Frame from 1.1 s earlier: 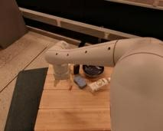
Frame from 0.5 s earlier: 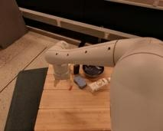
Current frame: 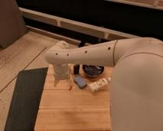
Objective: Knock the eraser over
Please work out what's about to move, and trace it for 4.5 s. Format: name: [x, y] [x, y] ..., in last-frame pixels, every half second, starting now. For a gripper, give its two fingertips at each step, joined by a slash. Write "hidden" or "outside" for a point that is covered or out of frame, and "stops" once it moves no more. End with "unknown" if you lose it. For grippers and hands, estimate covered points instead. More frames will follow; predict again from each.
robot's right gripper: [57, 86]/[72, 84] [57, 86]/[72, 84] [58, 86]/[71, 85] [64, 85]/[66, 85] [69, 79]/[70, 79] [69, 78]/[70, 78] [77, 77]/[78, 77] [78, 75]/[79, 74] [76, 69]/[77, 69] [73, 70]/[75, 69]

